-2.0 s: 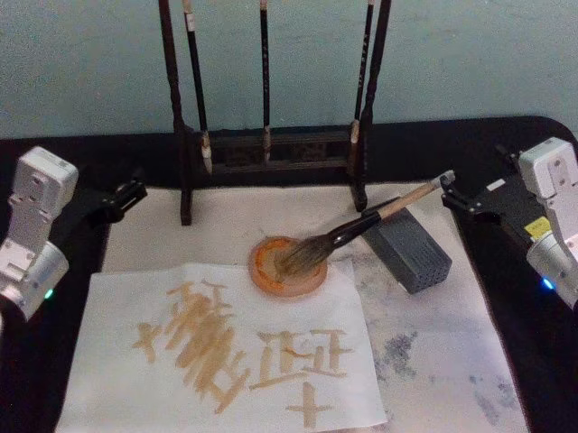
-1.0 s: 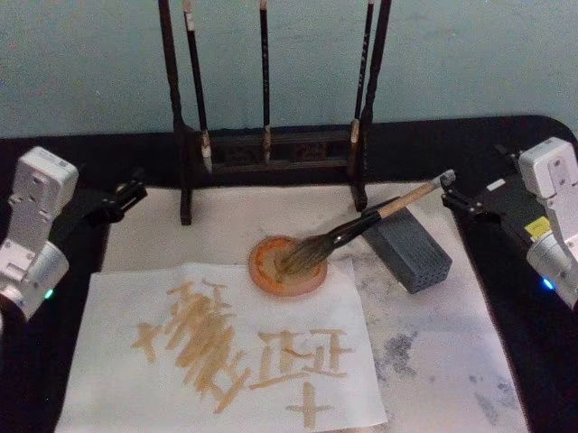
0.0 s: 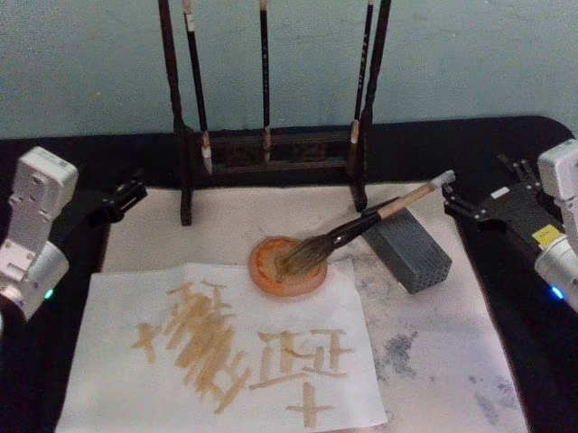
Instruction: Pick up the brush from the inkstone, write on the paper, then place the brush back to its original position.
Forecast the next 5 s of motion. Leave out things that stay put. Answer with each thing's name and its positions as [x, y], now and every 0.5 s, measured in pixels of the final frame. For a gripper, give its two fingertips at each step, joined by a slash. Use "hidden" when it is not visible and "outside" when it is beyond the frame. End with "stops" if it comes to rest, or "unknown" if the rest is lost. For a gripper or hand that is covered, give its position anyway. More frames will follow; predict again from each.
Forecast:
robot's right gripper: [447, 191]/[498, 163] [438, 206]/[486, 185] [429, 216]/[468, 206] [443, 207]/[468, 215] [440, 199]/[456, 216] [435, 187]/[447, 209] [431, 180]/[441, 204] [428, 181]/[435, 207] [418, 184]/[426, 210] [407, 182]/[417, 207] [408, 182]/[417, 205]

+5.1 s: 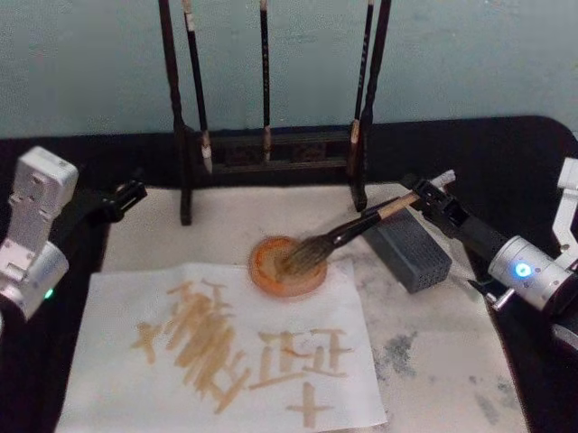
large calligraphy brush: [361, 224] [361, 224] [362, 224] [362, 224] [358, 222] [342, 218] [339, 217] [336, 228] [312, 247] [273, 269] [248, 271]
robot's right gripper: [408, 183]/[416, 204] [410, 190]/[414, 199] [412, 192]/[414, 198] [412, 193]/[414, 198] [404, 187]/[407, 191] [373, 185]/[378, 187] [360, 177]/[366, 177] [349, 173]/[355, 171] [311, 199]/[318, 195] [264, 225]/[271, 219] [234, 223]/[241, 216]

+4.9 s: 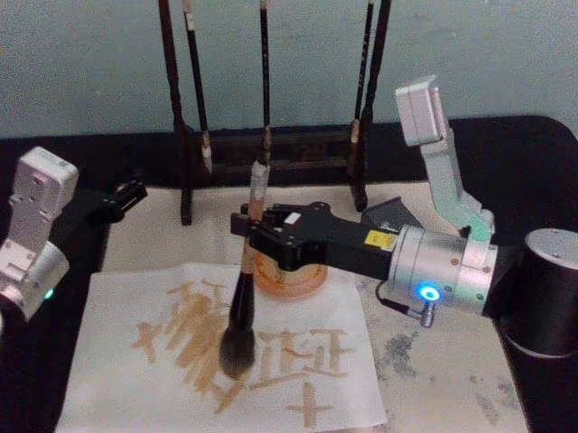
large calligraphy brush: [247, 271] [249, 272] [258, 273] [281, 273] [309, 270] [335, 262] [327, 263] [285, 275] [257, 285] [282, 284] [299, 279]
robot's right gripper: [237, 223]/[244, 216] [236, 223]/[243, 218] [252, 228]/[259, 223] [283, 227]/[290, 223] [324, 232]/[331, 227] [353, 218]/[359, 214] [314, 204]/[321, 198] [267, 221]/[273, 215] [246, 234]/[253, 229] [281, 233]/[288, 228] [327, 230]/[333, 226]

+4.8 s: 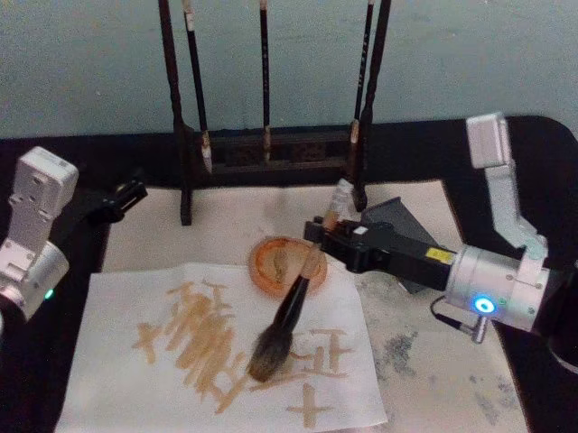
large calligraphy brush: [301, 281] [297, 274] [294, 267] [290, 260] [306, 263] [322, 266] [338, 263] [343, 237] [324, 203] [325, 188] [328, 181]
robot's right gripper: [310, 232]/[317, 228] [350, 218]/[357, 215] [337, 197]/[343, 193] [289, 204]/[295, 200] [286, 224]/[292, 221] [314, 223]/[320, 220] [355, 216]/[361, 213] [349, 182]/[355, 180] [336, 143]/[342, 143] [342, 133]/[348, 135] [348, 127]/[354, 129]

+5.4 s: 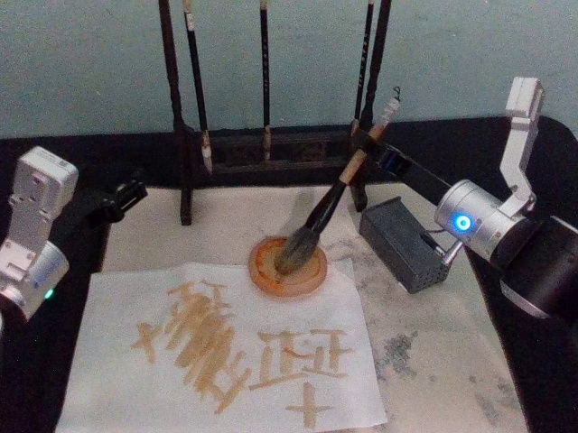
large calligraphy brush: [338, 189] [342, 198] [351, 207] [353, 212] [353, 217] [354, 222] [354, 220] [356, 226] stops
robot's right gripper: [359, 138]/[365, 142] [370, 151]/[375, 155] [384, 163]/[390, 168] [396, 181]/[402, 186] [396, 187]/[402, 191] [389, 185]/[408, 199] [401, 192]/[438, 210] [410, 192]/[452, 203] [419, 201]/[463, 208] [426, 200]/[475, 196] [381, 205]/[433, 179]

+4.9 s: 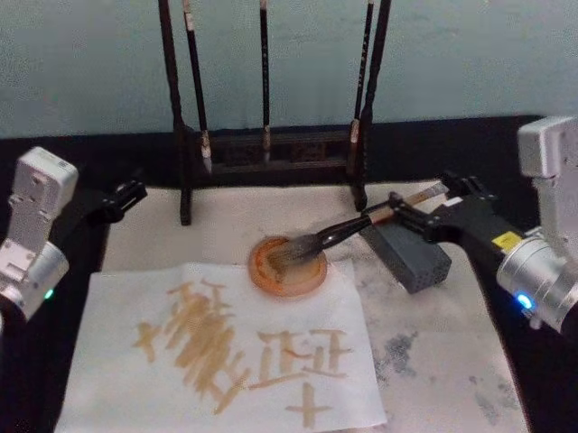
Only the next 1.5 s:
robot's right gripper: [394, 201]/[447, 180] [328, 228]/[377, 189] [321, 233]/[370, 193] [323, 232]/[372, 192]

